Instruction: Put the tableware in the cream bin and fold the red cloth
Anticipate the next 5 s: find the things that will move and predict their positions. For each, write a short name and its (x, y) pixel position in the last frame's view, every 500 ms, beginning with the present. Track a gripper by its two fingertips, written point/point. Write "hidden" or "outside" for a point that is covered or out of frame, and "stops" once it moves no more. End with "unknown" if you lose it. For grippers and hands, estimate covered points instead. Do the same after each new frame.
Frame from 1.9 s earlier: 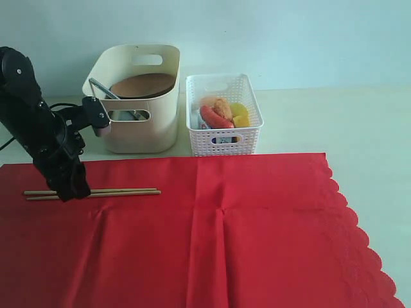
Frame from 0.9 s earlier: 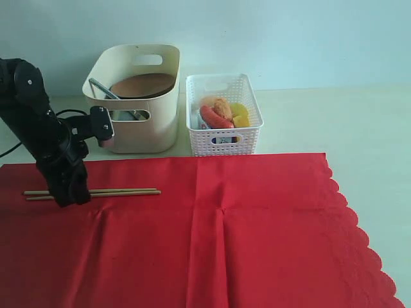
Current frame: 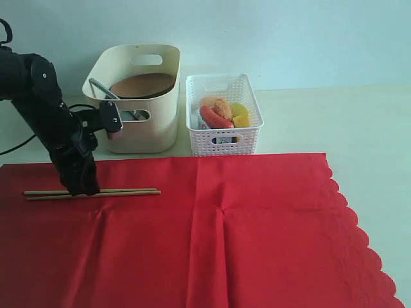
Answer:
pair of wooden chopsticks: (92, 193) (92, 193) (92, 193) (92, 192) (91, 190) (83, 164) (74, 124) (81, 84) (102, 54) (124, 33) (150, 63)
robot's left gripper: (111, 173)/(115, 196) (109, 180)/(110, 202) (109, 183)/(107, 206) (109, 183)/(107, 205) (109, 193)/(108, 201) (103, 179)/(103, 186) (91, 127)/(93, 135) (108, 68)/(114, 75) (116, 15)/(124, 20) (144, 30)/(152, 31) (162, 58)/(178, 60)

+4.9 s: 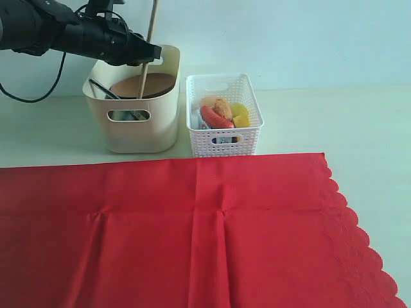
pair of wooden chopsticks: (146, 59) (172, 87) stops
robot's left gripper: (162, 56)/(174, 57) (154, 34)/(183, 40) (103, 84)/(133, 84) (26, 149)/(61, 144) outside/(7, 217) outside outside outside/(1, 246) outside/(9, 257) (25, 251)/(38, 238) (40, 222)/(41, 221)

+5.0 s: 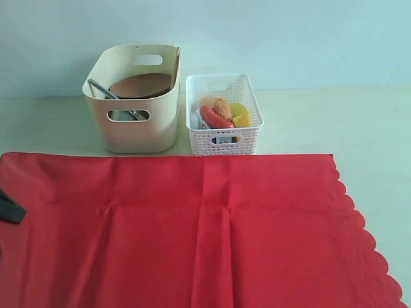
red scalloped cloth: (186, 233) (182, 229) (182, 228) (182, 229) (191, 230) (231, 235) (257, 237) (262, 236) stops
robot's left gripper: (40, 222)/(41, 221) (43, 173)/(44, 172) (53, 174)/(54, 173) (34, 180)/(36, 180) (107, 172)/(109, 172) (228, 164)/(231, 164) (290, 191)/(292, 191) (290, 196)/(348, 227) (225, 178)/(264, 230) (160, 211)/(179, 244) (170, 223)/(171, 224)
robot's right gripper: outside outside (369, 183)/(369, 183) (308, 217)/(308, 216) (289, 237)/(289, 237) (287, 236)/(288, 236) (349, 155)/(349, 155) (385, 139)/(385, 139) (305, 153)/(307, 152) (222, 221)/(229, 214) (284, 180)/(292, 174)

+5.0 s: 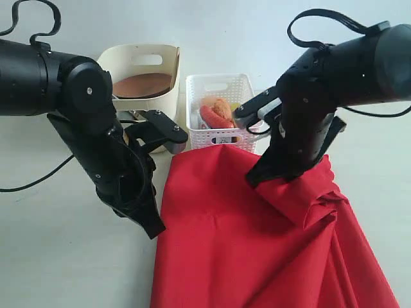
red scalloped cloth: (262, 233) (263, 233) (264, 233) (264, 232) (267, 233) (269, 234) (267, 233) (259, 232) (250, 231) stops
robot's left gripper: (170, 223)/(171, 224) (190, 218)/(191, 219) (232, 260)/(232, 261) (221, 288)/(221, 289) (219, 292)/(219, 292) (218, 293)/(219, 294) (192, 208)/(193, 208) (107, 66)/(108, 67) outside outside outside
robot's right gripper: (284, 180)/(292, 174) (272, 168)/(280, 163) (280, 209)/(287, 205) (311, 141)/(319, 136) (303, 254)/(303, 254) outside (376, 264)/(376, 264) (347, 245)/(347, 245) (339, 226)/(339, 226) (343, 206)/(364, 203) (309, 222)/(354, 224)

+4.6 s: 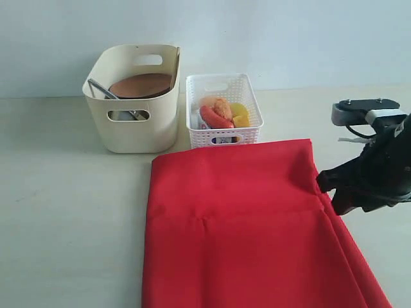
red scalloped cloth: (249, 231) (249, 231) (249, 231) (249, 231) (257, 231) (295, 230) (345, 231) (368, 231) (371, 231) (370, 230) (365, 223)
robot's right gripper: (334, 209)/(362, 206) (308, 226)/(352, 227) (306, 238)/(349, 239) (304, 237)/(343, 237) (314, 237)/(334, 237) (356, 237)/(357, 237) outside outside outside (387, 226)/(387, 226) (375, 222)/(375, 222)

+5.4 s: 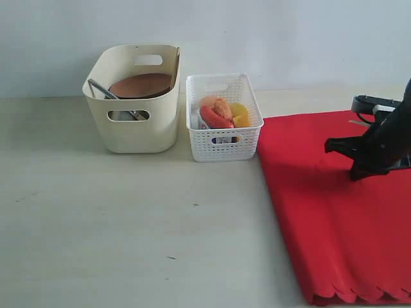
red scalloped cloth: (355, 204) (340, 167) (332, 152) stops
robot's right gripper: (354, 185)/(354, 185) (327, 152)/(328, 152) (315, 134)/(316, 134) (359, 99)/(359, 100) (401, 54)/(402, 54) outside outside outside outside outside outside

